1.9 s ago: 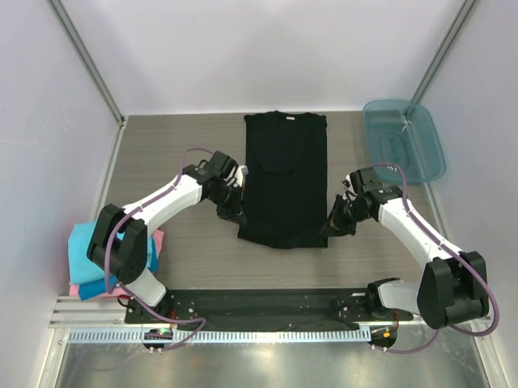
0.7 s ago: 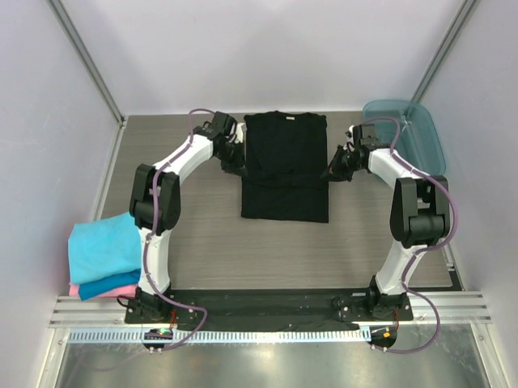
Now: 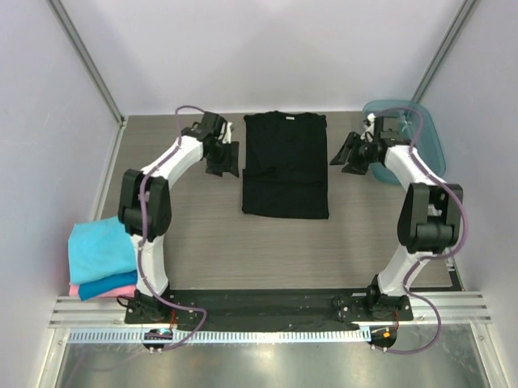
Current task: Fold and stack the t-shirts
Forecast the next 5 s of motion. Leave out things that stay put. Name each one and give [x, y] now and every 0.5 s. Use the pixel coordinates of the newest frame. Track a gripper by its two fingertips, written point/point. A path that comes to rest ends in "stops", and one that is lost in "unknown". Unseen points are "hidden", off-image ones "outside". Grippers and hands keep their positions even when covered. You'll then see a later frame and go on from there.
black t-shirt: [286, 165] [286, 165] [286, 165] [286, 165] [286, 166] [284, 177] [285, 174] [285, 172] [285, 167] [289, 159] [287, 151]
robot's left gripper: [223, 175]/[238, 175] [226, 214]/[243, 208] [239, 213]/[252, 207] [247, 213]/[249, 212] [247, 205]/[247, 205] [241, 214]/[241, 214] [239, 203]/[239, 203] [245, 191]/[245, 191] [245, 174]/[245, 174] [251, 156]/[251, 156] [250, 133]/[250, 133]
robot's right gripper: [330, 165]/[341, 171] [325, 206]/[334, 214] [322, 213]/[330, 222] [322, 213]/[325, 216] [324, 210]/[324, 210] [325, 219]/[325, 219] [327, 211]/[327, 211] [327, 200]/[327, 200] [327, 166]/[327, 166] [322, 139]/[322, 139] [319, 123]/[319, 123]

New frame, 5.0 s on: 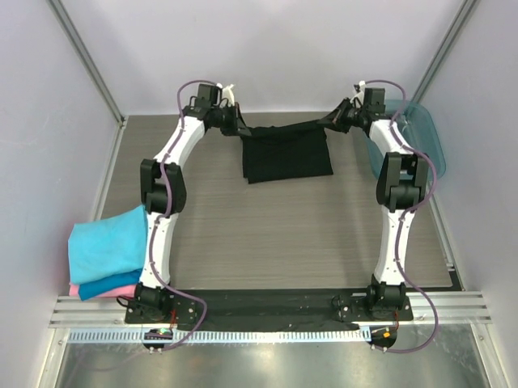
black t-shirt: [287, 151] [287, 147] [287, 147] [287, 147] [295, 150] [296, 163] [256, 195] [216, 221] [172, 202] [150, 197] [143, 213]
robot's left gripper: [250, 134]/[250, 134] [230, 130]/[248, 130] [233, 148]/[249, 143] [246, 150]/[256, 143] [269, 151]/[273, 147] [271, 162]/[272, 162] [237, 180]/[237, 180] [203, 209]/[203, 209] [163, 191]/[163, 191] [144, 185]/[144, 185] [131, 212]/[132, 212]
robot's right gripper: [319, 124]/[319, 124] [315, 119]/[319, 123] [318, 130]/[323, 133] [323, 143]/[328, 145] [323, 148]/[329, 149] [332, 148]/[339, 149] [352, 131]/[358, 133] [347, 138]/[353, 139] [345, 135]/[351, 136] [341, 132]/[346, 133] [340, 133]/[345, 134]

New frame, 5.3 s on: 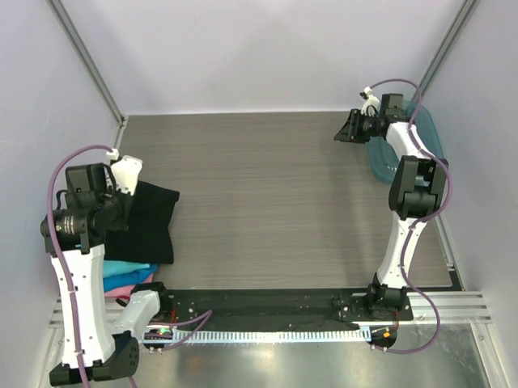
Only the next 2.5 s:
black t-shirt: [135, 223] [125, 232] [117, 234] stops
robot's left gripper: [119, 214]/[120, 214] [94, 230]/[94, 230] [74, 230]/[75, 230] [73, 219]/[74, 220] [77, 181]/[101, 189] [121, 145]/[153, 146]
robot's right gripper: [334, 139]/[339, 140] [325, 143]/[329, 144] [320, 143]/[325, 144] [320, 144]/[325, 145] [319, 146]/[325, 147] [324, 128]/[345, 127]

